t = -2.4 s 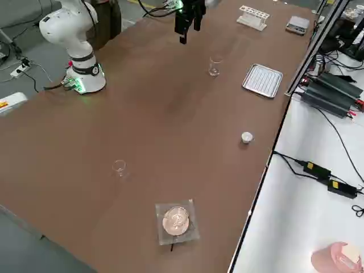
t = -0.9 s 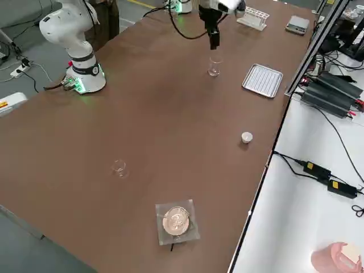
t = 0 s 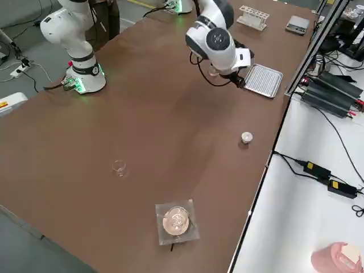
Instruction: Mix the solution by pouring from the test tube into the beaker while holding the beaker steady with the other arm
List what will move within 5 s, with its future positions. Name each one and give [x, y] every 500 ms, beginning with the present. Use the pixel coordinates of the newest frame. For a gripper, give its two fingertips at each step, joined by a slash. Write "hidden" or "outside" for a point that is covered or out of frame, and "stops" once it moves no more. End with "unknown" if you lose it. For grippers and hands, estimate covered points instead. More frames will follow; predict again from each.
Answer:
left gripper: [242, 87]/[239, 79] [235, 86]/[227, 77] [227, 86]/[216, 74] [223, 84]/[211, 73] [221, 82]/[208, 71] [220, 80]/[206, 70] [220, 78]/[206, 68] [220, 76]/[205, 67] [219, 75]/[205, 65] stops

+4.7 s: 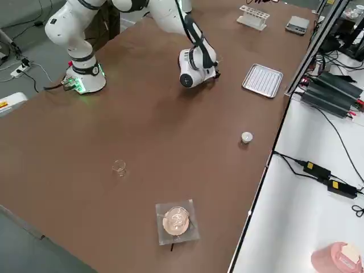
glass test tube: [255, 7] hidden hidden hidden hidden hidden hidden [259, 14] [251, 21] [242, 27] [234, 34]
right gripper: [255, 2]/[259, 3] outside outside outside outside outside outside [258, 11]/[262, 12] [248, 20]/[252, 21] [239, 27]/[243, 28] [230, 34]/[234, 35]

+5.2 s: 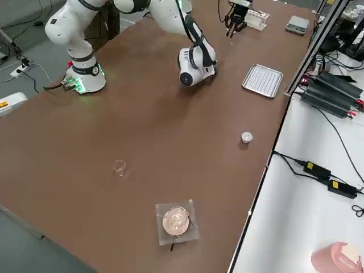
glass test tube: [230, 36] [229, 39] [228, 42] [227, 44] [227, 45] [226, 46] stops
right gripper: [227, 36]/[231, 38] [226, 39]/[229, 41] [224, 42]/[228, 44] [223, 45]/[227, 46] [224, 46]/[228, 47] [223, 47]/[227, 48] [221, 49]/[225, 50] stops

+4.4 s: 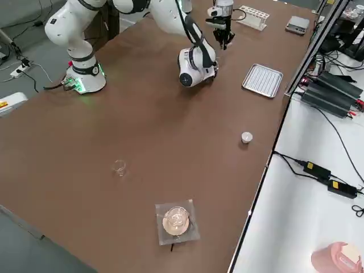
glass test tube: [225, 47] [224, 47] [224, 48] [226, 46] [228, 45] [228, 44] [229, 43] [229, 42] [229, 42] [232, 41] [241, 34]
right gripper: [221, 48]/[225, 49] [220, 49]/[224, 51] [220, 51]/[223, 52] [222, 49]/[225, 51] [224, 48]/[227, 50] [223, 48]/[226, 50] [223, 48]/[226, 49] [223, 47]/[226, 49] [223, 46]/[226, 48] [227, 44]/[230, 46] [237, 36]/[241, 37]

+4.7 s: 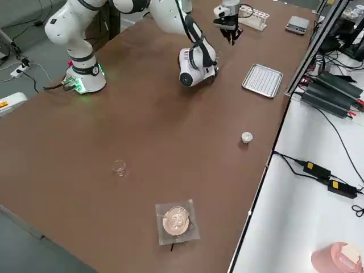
glass test tube: [234, 41] [246, 29] [259, 17] [269, 8] hidden hidden hidden hidden hidden hidden hidden
left gripper: [218, 68]/[208, 62] [220, 69]/[208, 61] [221, 70]/[207, 61] [222, 72]/[208, 61] [224, 75]/[214, 63] [226, 79]/[220, 66] [228, 82]/[226, 68] [234, 81]/[233, 67] [238, 78]/[239, 66] [233, 71]/[238, 58] [228, 64]/[238, 50]
right gripper: [229, 43]/[233, 45] [242, 31]/[246, 32] [256, 18]/[259, 20] [266, 9]/[270, 10] outside outside outside outside outside outside outside

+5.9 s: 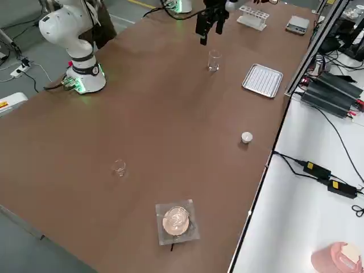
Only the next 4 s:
glass test tube: [254, 7] [254, 9] [253, 10] [253, 12] stops
left gripper: [204, 45]/[219, 34] [196, 36]/[211, 26] [189, 27]/[204, 18] stops
right gripper: [254, 3]/[257, 4] [253, 4]/[257, 6] [253, 6]/[257, 7] [253, 7]/[257, 8] [253, 8]/[257, 9] [252, 8]/[258, 9] [252, 6]/[263, 8] outside outside

